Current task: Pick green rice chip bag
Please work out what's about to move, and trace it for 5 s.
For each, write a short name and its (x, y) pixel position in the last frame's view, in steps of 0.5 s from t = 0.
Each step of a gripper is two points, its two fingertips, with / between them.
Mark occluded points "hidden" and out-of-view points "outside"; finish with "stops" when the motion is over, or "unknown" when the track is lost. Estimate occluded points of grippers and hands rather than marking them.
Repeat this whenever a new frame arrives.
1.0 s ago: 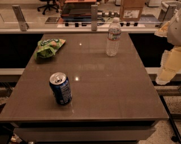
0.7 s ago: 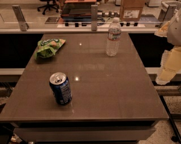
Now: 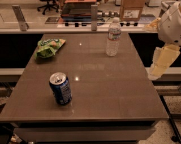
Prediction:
robot gripper: (143, 29)/(151, 78) (126, 26)/(140, 76) (109, 24)/(127, 75) (93, 20)/(110, 70) (83, 20)/(98, 67) (76, 21)/(88, 65) (69, 22)/(78, 64) (69, 22)/(77, 64) (69, 22)/(73, 61) (64, 20)/(65, 57) (57, 23)/(56, 57)

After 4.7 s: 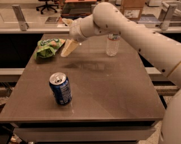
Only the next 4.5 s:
green rice chip bag: (49, 48) (49, 48) (48, 48) (46, 48) (45, 47) (44, 47) (44, 46) (44, 41) (43, 30) (42, 24)
robot gripper: (62, 20)/(63, 56) (54, 25)/(53, 58) (46, 32)/(44, 59) (37, 40)/(35, 60) (33, 46)/(32, 59) (32, 49)/(32, 57) (32, 48)/(31, 56) (31, 43)/(30, 50) (31, 31)/(30, 40) (29, 25)/(30, 34)

